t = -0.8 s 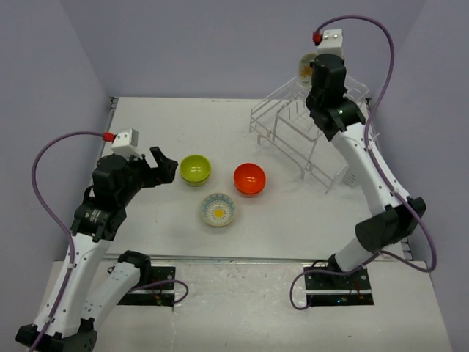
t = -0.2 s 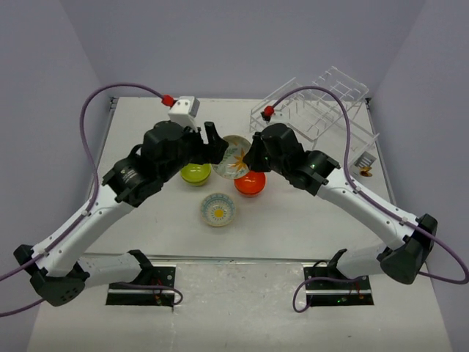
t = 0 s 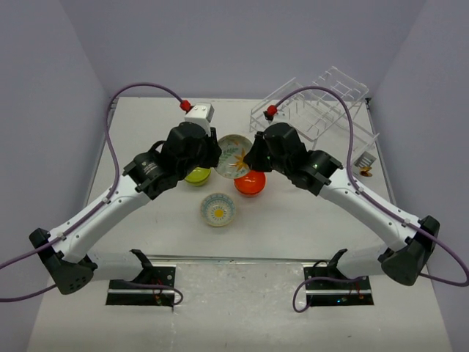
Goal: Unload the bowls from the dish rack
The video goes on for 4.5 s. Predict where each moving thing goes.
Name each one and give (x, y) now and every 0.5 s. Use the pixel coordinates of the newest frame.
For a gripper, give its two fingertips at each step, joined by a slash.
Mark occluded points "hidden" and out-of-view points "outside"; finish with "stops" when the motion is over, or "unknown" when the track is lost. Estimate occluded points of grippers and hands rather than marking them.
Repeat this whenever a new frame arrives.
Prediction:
floral bowl with orange flower: (234, 156) (218, 178) (215, 194) (217, 204) stops
robot's left gripper: (214, 150)/(220, 151) (208, 162)/(209, 162) (200, 198)/(200, 198) (206, 204)/(206, 204) (196, 201)/(214, 201) (141, 176)/(170, 169) (105, 186)/(135, 174) (116, 187)/(146, 177) stops
robot's right gripper: (246, 158)/(247, 158) (238, 163)/(263, 164) (270, 178)/(294, 179) (263, 186)/(287, 186) (263, 188)/(287, 187) (303, 173)/(331, 177) (340, 186)/(368, 191) (332, 181)/(362, 186) (321, 181)/(351, 185) (323, 180)/(352, 186)

